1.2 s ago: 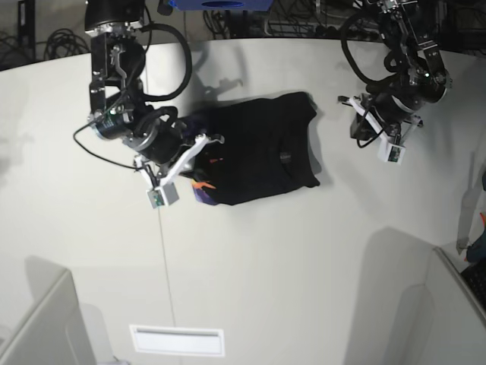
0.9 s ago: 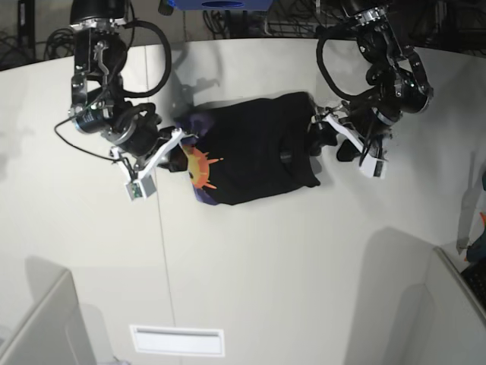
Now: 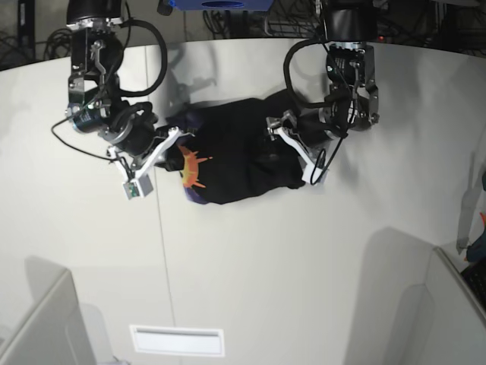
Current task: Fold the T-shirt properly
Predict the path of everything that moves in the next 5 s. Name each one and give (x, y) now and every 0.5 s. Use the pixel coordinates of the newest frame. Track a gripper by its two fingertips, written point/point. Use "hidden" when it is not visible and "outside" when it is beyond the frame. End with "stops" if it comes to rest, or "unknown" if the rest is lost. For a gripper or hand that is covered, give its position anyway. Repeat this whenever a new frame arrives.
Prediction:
black T-shirt with orange and purple print: (243, 148) (236, 140) (230, 132) (225, 126) (225, 127) (227, 132) stops
robot's left gripper: (273, 154)/(252, 153) (275, 161)/(271, 159) (245, 169)/(244, 163) (219, 160)/(221, 155) (220, 158)/(222, 153) (216, 206)/(225, 165) (250, 205)/(250, 204) (335, 106)/(335, 106) (337, 22)/(337, 22) outside outside
robot's right gripper: (178, 173)/(178, 173) (121, 168)/(121, 168) (125, 151)/(125, 151) (126, 136)/(126, 136) (126, 137)/(126, 137) (127, 137)/(127, 137) (130, 129)/(130, 129) (103, 88)/(103, 88) (108, 36)/(108, 36) outside outside

